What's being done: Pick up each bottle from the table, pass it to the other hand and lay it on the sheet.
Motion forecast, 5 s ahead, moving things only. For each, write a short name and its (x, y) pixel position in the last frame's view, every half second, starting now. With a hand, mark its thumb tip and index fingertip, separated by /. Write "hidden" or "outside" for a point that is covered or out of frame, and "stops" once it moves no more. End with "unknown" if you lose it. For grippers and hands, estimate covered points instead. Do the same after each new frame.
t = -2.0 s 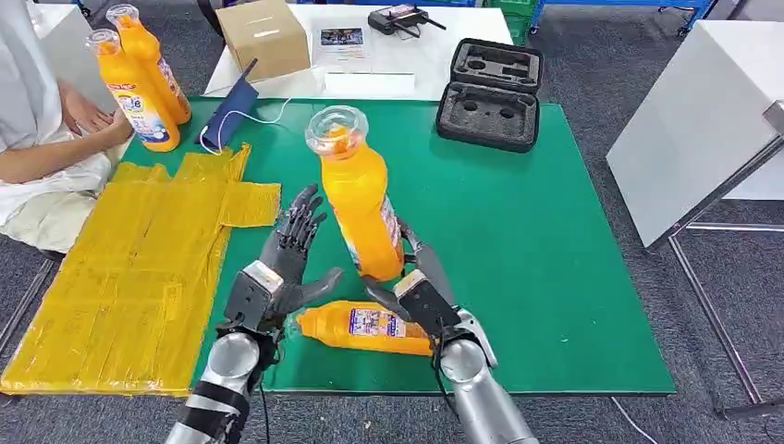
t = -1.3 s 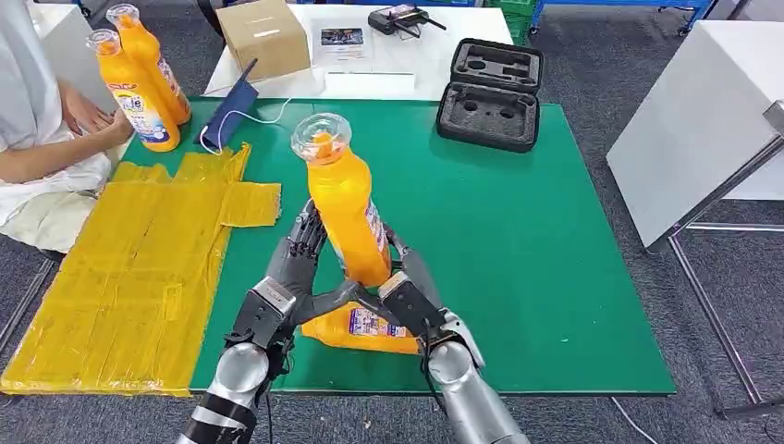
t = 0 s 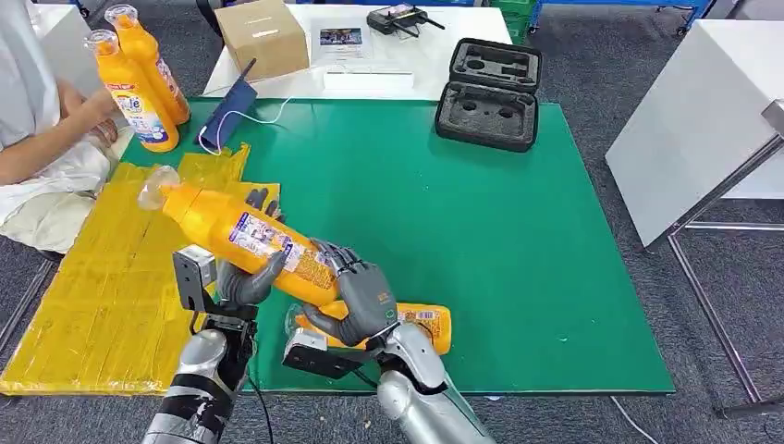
orange detergent bottle: (247, 239) (235, 237) (212, 213) (193, 191) (214, 204) (236, 252) (228, 246) stops
left robot hand: (284, 253)/(257, 190) (251, 238)/(232, 202) (240, 216)/(208, 179) (230, 203)/(197, 161) (232, 224)/(225, 170) (248, 267)/(260, 224) (236, 265)/(246, 220) (227, 264)/(233, 218) (240, 278)/(234, 213) (257, 264)/(209, 196) (250, 267)/(201, 197)
right robot hand: (305, 308)/(310, 243) (292, 317)/(297, 247) (293, 312)/(312, 230) (311, 297)/(359, 201) (352, 268)/(419, 174) (365, 259)/(434, 162) (362, 264)/(422, 168) (355, 274)/(403, 179) (346, 321)/(357, 235) (376, 378)/(362, 311) (381, 361)/(371, 294)
human hand on the right: (108, 91)/(124, 98) (118, 107)/(131, 121) (116, 120)/(129, 131) (115, 128)/(126, 138) (119, 125)/(129, 133) (120, 124)/(130, 133) (121, 125)/(131, 133) (121, 125)/(131, 134) (121, 125)/(131, 134) (117, 132)/(127, 142) (98, 169)/(109, 186)

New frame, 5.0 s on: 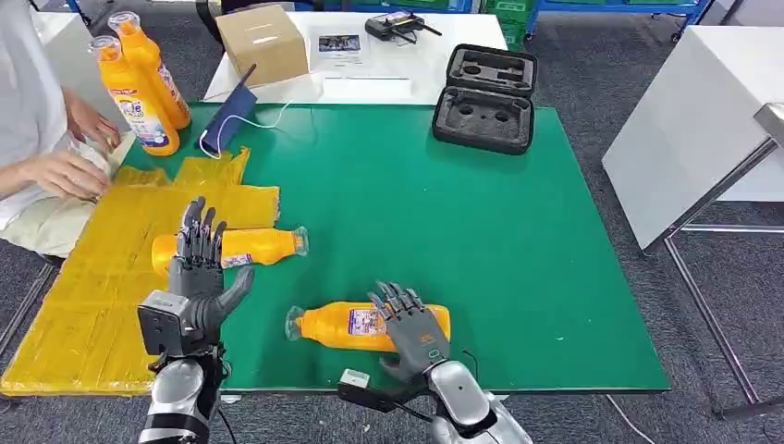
orange detergent bottle: (225, 248) (225, 248) (198, 245) (135, 184) (119, 149) (133, 132) (138, 124) stops
orange detergent bottle: (371, 327) (371, 321) (374, 318) (369, 309) (366, 302) (365, 296) (372, 284) (404, 245) (430, 238) (370, 244) (327, 262)
left robot hand: (250, 267)/(201, 197) (247, 275)/(195, 205) (250, 275)/(197, 204) (252, 269)/(200, 198) (266, 265)/(220, 194) (289, 264)/(252, 191) (305, 270)/(271, 194) (323, 286)/(286, 208) (321, 286)/(283, 210) (350, 298)/(326, 223) (350, 296)/(331, 216)
right robot hand: (381, 361)/(371, 294) (383, 350)/(380, 278) (392, 345)/(390, 275) (391, 336)/(385, 269) (389, 328)/(380, 268) (386, 322)/(375, 269) (391, 313)/(385, 264) (420, 289)/(439, 241) (439, 286)/(461, 235) (385, 292)/(402, 239) (348, 314)/(356, 256)
human hand on the right: (98, 169)/(109, 186) (170, 227)/(167, 258) (149, 224)/(140, 262) (128, 198)/(140, 226) (112, 167)/(132, 187) (98, 132)/(118, 148) (113, 146)/(123, 159) (102, 182)/(106, 192) stops

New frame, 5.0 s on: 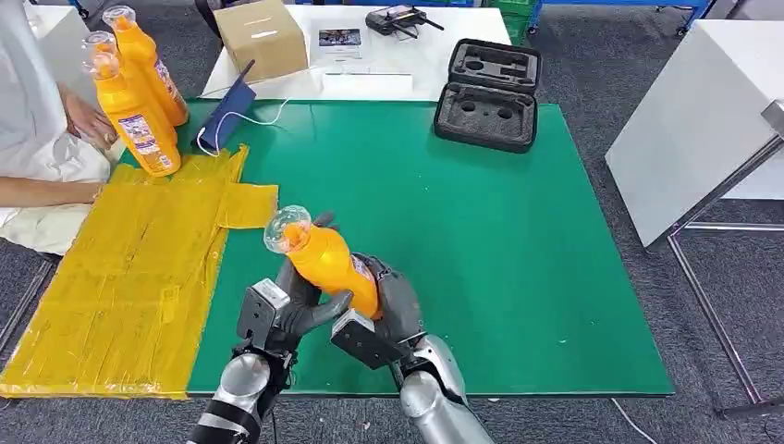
orange detergent bottle: (327, 262) (319, 267) (317, 266) (259, 243) (185, 215) (208, 228) (196, 264) (174, 270) (172, 264) stops
left robot hand: (350, 296)/(331, 216) (342, 289)/(326, 227) (340, 283)/(322, 228) (291, 259)/(267, 203) (230, 232)/(205, 175) (246, 249)/(242, 197) (229, 271)/(234, 230) (214, 266)/(204, 218) (220, 268)/(202, 212) (253, 263)/(230, 196) (341, 303)/(326, 226)
right robot hand: (348, 314)/(356, 256) (337, 315)/(348, 259) (329, 317)/(345, 252) (353, 297)/(393, 223) (391, 266)/(460, 191) (400, 262)/(472, 184) (401, 262)/(475, 178) (397, 266)/(471, 179) (399, 266)/(473, 180) (408, 274)/(481, 193) (425, 299)/(490, 227)

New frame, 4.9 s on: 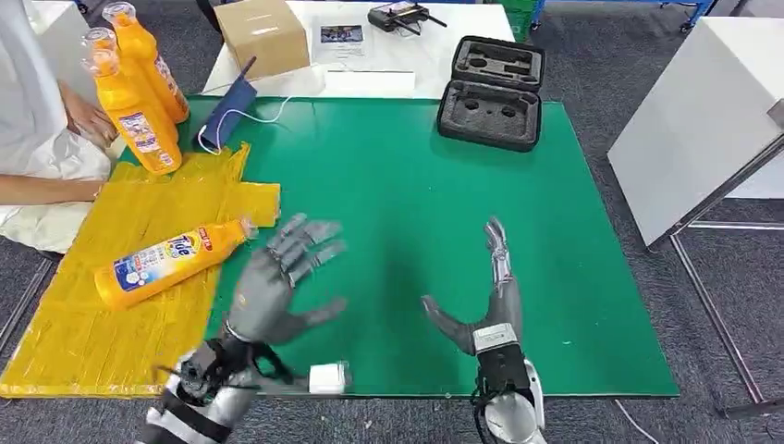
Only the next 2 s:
orange detergent bottle: (172, 264) (172, 264) (162, 275) (126, 256) (86, 221)
left robot hand: (345, 303)/(339, 227) (325, 303)/(274, 221) (321, 304)/(277, 224) (316, 298)/(288, 222) (306, 287)/(277, 213)
right robot hand: (424, 297)/(489, 224) (430, 307)/(493, 237) (438, 323)/(500, 248) (449, 330)/(512, 253) (458, 329)/(524, 254)
human hand on the right: (100, 183)/(104, 191) (100, 183)/(114, 197) (111, 236)/(123, 263) (98, 242)/(116, 280) (71, 202)/(102, 245)

